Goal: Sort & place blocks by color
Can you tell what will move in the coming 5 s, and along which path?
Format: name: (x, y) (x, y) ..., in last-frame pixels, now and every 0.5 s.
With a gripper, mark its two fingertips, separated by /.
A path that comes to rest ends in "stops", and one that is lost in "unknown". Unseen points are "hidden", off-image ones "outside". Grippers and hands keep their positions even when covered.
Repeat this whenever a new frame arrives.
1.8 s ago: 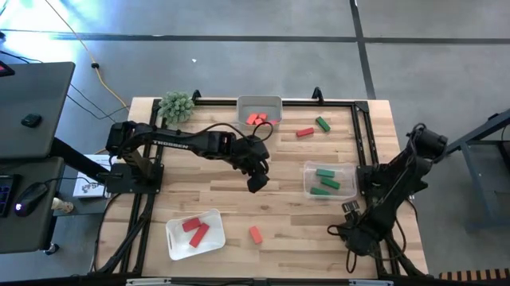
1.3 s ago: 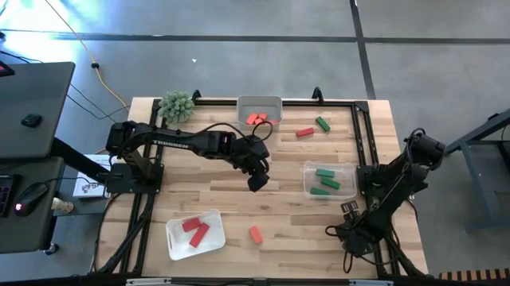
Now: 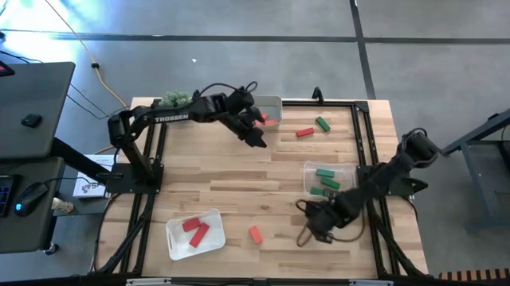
small red block: hidden hidden hidden hidden (273, 125) (271, 123) (270, 122) (268, 122) (260, 128) (249, 154) hidden
robot's left gripper: (261, 144)/(266, 147) (259, 134)/(264, 137) (259, 134)/(264, 137) (265, 134)/(270, 136) (265, 133)/(271, 133) (265, 132)/(271, 133) (266, 131)/(271, 132) (268, 131)/(269, 131) (259, 138)/(260, 139) (241, 163)/(242, 164) (214, 202)/(215, 204)
robot's right gripper: (320, 221)/(321, 216) (295, 187)/(297, 182) (287, 157)/(290, 152) (282, 142)/(284, 137) (276, 138)/(277, 133) (273, 137)/(274, 131) (273, 136)/(274, 130) (274, 136)/(275, 130) (276, 143)/(279, 131) stops

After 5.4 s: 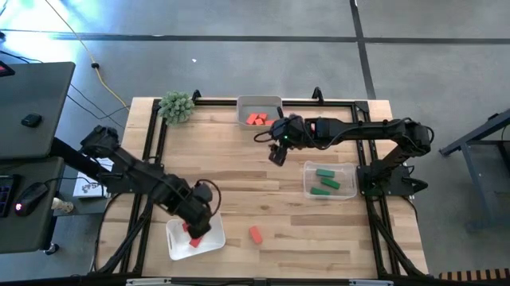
robot's left gripper: (197, 212)/(198, 214) (195, 221)/(195, 223) (201, 228)/(201, 230) (204, 227)/(204, 231) (203, 225)/(205, 233) (211, 221)/(212, 229) (223, 188)/(225, 195) (227, 157)/(230, 164) (224, 136)/(228, 142) (226, 123)/(230, 128) (226, 116)/(230, 121)
robot's right gripper: (269, 146)/(275, 135) (266, 164)/(272, 155) (267, 177)/(274, 168) (269, 190)/(276, 181) (272, 201)/(278, 192) (272, 190)/(278, 180) (283, 174)/(285, 161) (292, 150)/(293, 139) (304, 128)/(309, 119) (315, 115)/(323, 109) (320, 125)/(327, 119)

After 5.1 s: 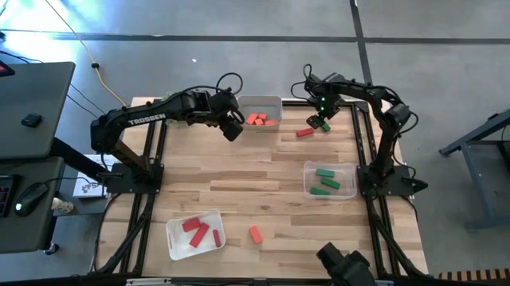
green block: (323, 124) (323, 124) (323, 124) (324, 122) (324, 120) hidden (318, 156) (329, 182) hidden hidden hidden
robot's left gripper: (225, 116)/(230, 121) (224, 114)/(229, 118) (224, 113)/(229, 118) (224, 113)/(229, 117) (225, 115)/(229, 120) (228, 121)/(232, 126) (233, 133)/(236, 139) (236, 151)/(238, 157) (236, 163)/(239, 170) (235, 169)/(239, 175) (242, 174)/(248, 182)
robot's right gripper: (320, 127)/(328, 121) (320, 126)/(327, 120) (322, 130)/(329, 124) (325, 129)/(327, 127) (322, 123)/(324, 122) (313, 134)/(316, 133) (317, 161)/(319, 159) (328, 182)/(331, 179) (331, 184)/(334, 182) (331, 188)/(334, 184) (331, 188)/(333, 183)

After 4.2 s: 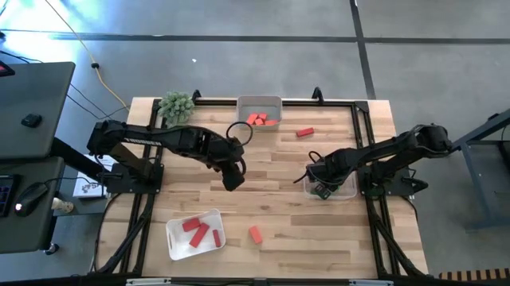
robot's left gripper: (235, 166)/(239, 172) (235, 172)/(240, 179) (244, 175)/(251, 183) (251, 178)/(256, 186) (258, 182)/(258, 194) (265, 187)/(261, 200) (266, 210)/(258, 219) (263, 226)/(254, 233) (259, 232)/(250, 238) stops
robot's right gripper: (331, 186)/(333, 183) (331, 188)/(334, 184) (330, 188)/(332, 183) (331, 191)/(333, 183) (336, 193)/(339, 184) (322, 184)/(327, 175) (309, 174)/(316, 167) (308, 173)/(316, 166) stops

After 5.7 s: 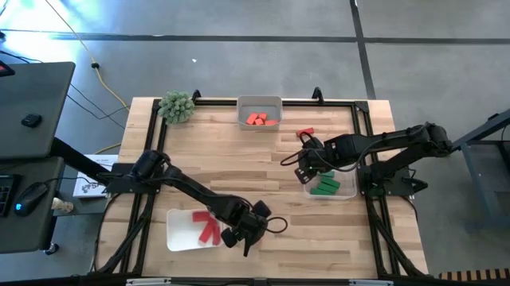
robot's left gripper: (258, 226)/(249, 233) (257, 224)/(249, 231) (265, 230)/(256, 236) (264, 236)/(255, 241) (263, 234)/(253, 240) (262, 232)/(254, 238) (260, 231)/(255, 234) (261, 225)/(257, 229) (269, 188)/(266, 192) (268, 145)/(267, 150) (265, 111)/(266, 116)
robot's right gripper: (305, 169)/(314, 164) (305, 168)/(314, 163) (305, 168)/(314, 163) (305, 168)/(314, 163) (305, 169)/(313, 163) (304, 169)/(313, 163) (304, 169)/(313, 163) (304, 168)/(313, 162) (307, 149)/(314, 142) (307, 130)/(314, 122) (306, 120)/(310, 112)

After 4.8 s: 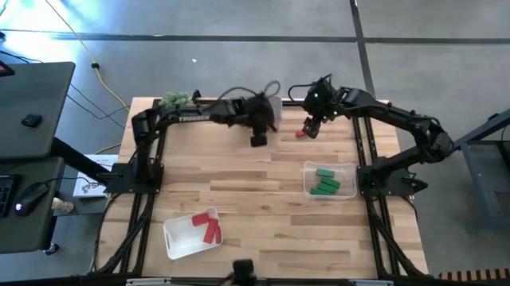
orange block: hidden (264, 103) (264, 104) (265, 105) (268, 109) stops
red block: (304, 132) (304, 132) (304, 132) (304, 132) (304, 132) (304, 132) (305, 133) (303, 136) (296, 143) (289, 149) (278, 158)
robot's left gripper: (267, 123)/(267, 128) (263, 103)/(266, 107) (267, 105)/(270, 109) (264, 102)/(268, 107) (263, 101)/(269, 108) (259, 89)/(265, 97) (243, 96)/(248, 105) (243, 105)/(248, 114) (244, 110)/(249, 119) (249, 131)/(251, 141) (253, 154)/(253, 166)
robot's right gripper: (304, 124)/(308, 116) (303, 113)/(308, 105) (302, 123)/(305, 114) (305, 130)/(306, 122) (307, 134)/(308, 126) (307, 135)/(306, 127) (310, 137)/(309, 129) (310, 135)/(310, 134) (309, 140)/(309, 139) (298, 149)/(298, 148) (282, 168)/(282, 166)

